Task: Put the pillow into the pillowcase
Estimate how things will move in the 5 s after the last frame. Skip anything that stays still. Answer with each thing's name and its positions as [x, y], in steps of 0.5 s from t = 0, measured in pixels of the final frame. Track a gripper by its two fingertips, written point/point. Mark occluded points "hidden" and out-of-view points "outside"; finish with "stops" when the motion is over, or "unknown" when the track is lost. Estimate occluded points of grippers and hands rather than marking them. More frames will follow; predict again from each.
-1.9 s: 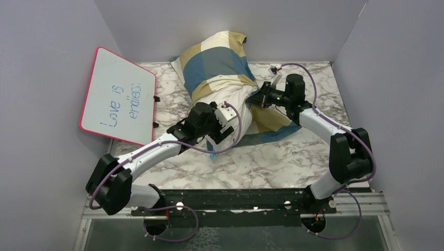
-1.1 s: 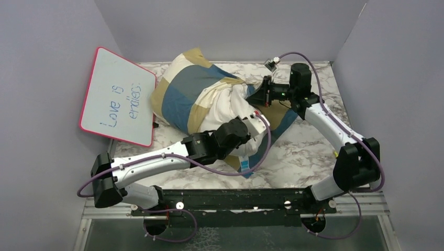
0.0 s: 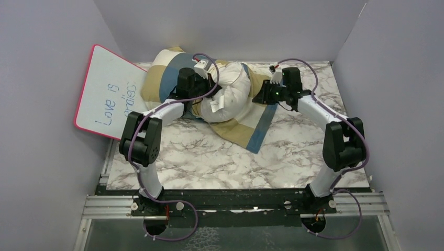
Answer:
white pillow: [198, 87] [198, 87] [198, 87] [198, 87] [198, 87] [199, 85] [200, 86] [201, 86] [201, 86] [203, 87] [207, 94]
blue, tan and cream checked pillowcase: [211, 95] [211, 95] [211, 95] [211, 95] [210, 94] [211, 94] [213, 94] [214, 94] [214, 94] [213, 95] [220, 108]
robot's left gripper: [219, 88]/[219, 88] [218, 87]/[218, 87] [218, 87]/[218, 87] [218, 87]/[218, 87] [218, 85]/[218, 85] [230, 95]/[230, 95] [234, 97]/[234, 97] [236, 100]/[236, 100] [237, 100]/[237, 100] [248, 111]/[248, 111] [242, 115]/[248, 117]
robot's right gripper: [253, 100]/[256, 100] [248, 106]/[250, 107] [237, 107]/[241, 109] [236, 107]/[239, 110] [238, 109]/[238, 109] [257, 117]/[257, 117] [260, 123]/[261, 123] [252, 105]/[257, 108] [254, 108]/[254, 108] [254, 105]/[254, 105] [260, 123]/[260, 123]

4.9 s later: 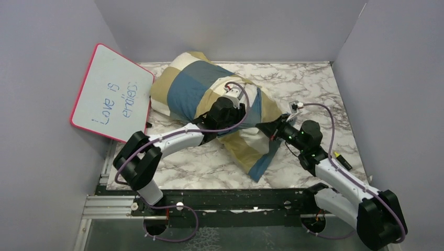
white pillow: [207, 94] [208, 94] [207, 94] [206, 93] [210, 95] [210, 95] [212, 96] [212, 96] [212, 96] stops
robot's left gripper: [243, 116]/[248, 118] [241, 109]/[246, 111] [236, 102]/[237, 103] [228, 88]/[235, 89] [223, 81]/[234, 82] [230, 90]/[237, 91] [255, 113]/[257, 113] [255, 120]/[257, 120] stops
robot's right gripper: [259, 123]/[259, 123] [262, 120]/[262, 120] [262, 119]/[262, 119] [261, 121]/[261, 121] [262, 120]/[262, 120] [264, 121]/[264, 121] [268, 117]/[268, 117] [269, 128]/[269, 128] [273, 103]/[281, 106] [268, 106]/[269, 106] [263, 91]/[263, 91]

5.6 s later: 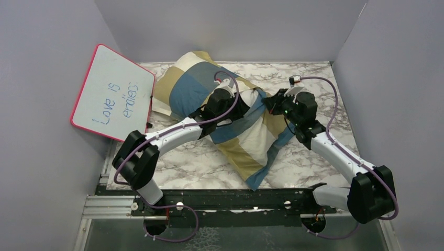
white pillow: [217, 102] [220, 102] [223, 103] [226, 104] [230, 101] [231, 100] [229, 100] [227, 98] [228, 99] [232, 102] [232, 103]
blue, tan and cream checked pillowcase: [225, 112] [227, 111] [231, 111] [234, 110] [237, 106] [235, 104] [233, 104] [231, 101] [232, 102] stops
robot's left gripper: [249, 111]/[252, 110] [253, 98]/[254, 98] [272, 107]/[273, 107] [241, 89]/[248, 88] [230, 79]/[238, 81] [234, 91]/[244, 95] [240, 88]/[240, 88] [262, 87]/[262, 87] [265, 87]/[265, 87] [262, 90]/[262, 90] [262, 90]/[262, 90]
robot's right gripper: [263, 99]/[263, 99] [263, 98]/[263, 98] [260, 90]/[260, 90] [267, 76]/[267, 76] [266, 68]/[270, 69] [264, 85]/[272, 88] [261, 102]/[268, 104] [256, 100]/[257, 100] [254, 85]/[255, 85] [267, 86]/[273, 88] [256, 96]/[265, 100]

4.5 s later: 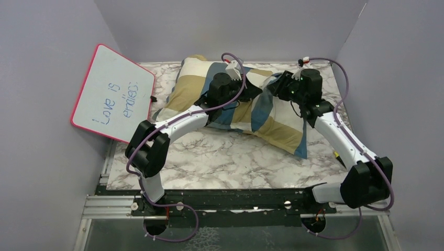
robot's left gripper: [262, 90]/[262, 90] [262, 90]/[262, 90] [260, 90]/[260, 90] [260, 89]/[260, 89] [261, 90]/[261, 90] [258, 97]/[258, 97] [261, 100]/[261, 100] [258, 98]/[258, 98] [258, 92]/[258, 92] [262, 90]/[262, 90] [270, 87]/[270, 87]
robot's right gripper: [267, 87]/[273, 88] [256, 96]/[264, 99] [268, 91]/[268, 91] [244, 97]/[244, 97] [242, 103]/[243, 104] [265, 93]/[272, 94] [265, 90]/[272, 92] [268, 88]/[276, 91] [263, 91]/[272, 94] [255, 81]/[255, 81] [256, 73]/[256, 73]

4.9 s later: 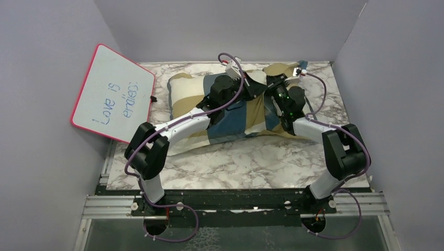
robot's left gripper: [268, 87]/[268, 87] [270, 86]/[270, 86] [267, 82]/[267, 82] [267, 82]/[267, 82] [271, 81]/[271, 81] [272, 84]/[272, 84] [272, 84]/[272, 84] [267, 88]/[272, 88] [221, 82]/[233, 81] [182, 91]/[195, 89] [168, 111]/[179, 103]
robot's right gripper: [256, 74]/[256, 74] [254, 74]/[259, 77] [270, 91]/[279, 91] [270, 104]/[271, 104] [256, 107]/[256, 107] [265, 108]/[273, 108] [258, 112]/[266, 111] [262, 115]/[262, 115] [270, 130]/[273, 132] [260, 84]/[265, 85] [262, 83]/[267, 85]

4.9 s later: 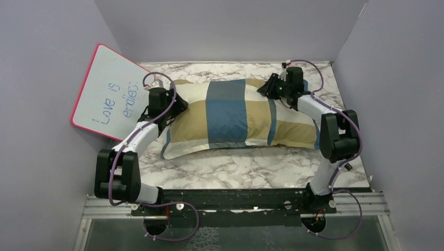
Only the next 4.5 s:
white pillow: [239, 114] [239, 114] [239, 114] [239, 114] [240, 109] [240, 120] [238, 128] [236, 125] [237, 121] [237, 120]
blue, tan and cream checked pillowcase: [240, 115] [240, 115] [240, 114] [240, 114] [241, 109] [241, 120] [240, 129] [238, 126] [238, 121] [239, 121]
robot's left gripper: [177, 109]/[187, 103] [159, 114]/[174, 102] [161, 142]/[174, 129] [169, 152]/[179, 137] [173, 144]/[173, 144] [141, 81]/[141, 81] [150, 81]/[150, 81] [160, 80]/[161, 79] [156, 76]/[174, 65] [185, 88]/[203, 90]
robot's right gripper: [259, 90]/[263, 92] [276, 93]/[286, 100] [290, 128]/[298, 140] [294, 136]/[300, 148] [301, 135]/[301, 135] [331, 92]/[331, 92] [308, 83]/[308, 83] [291, 76]/[293, 76] [282, 73]/[301, 79] [286, 98]/[305, 99]

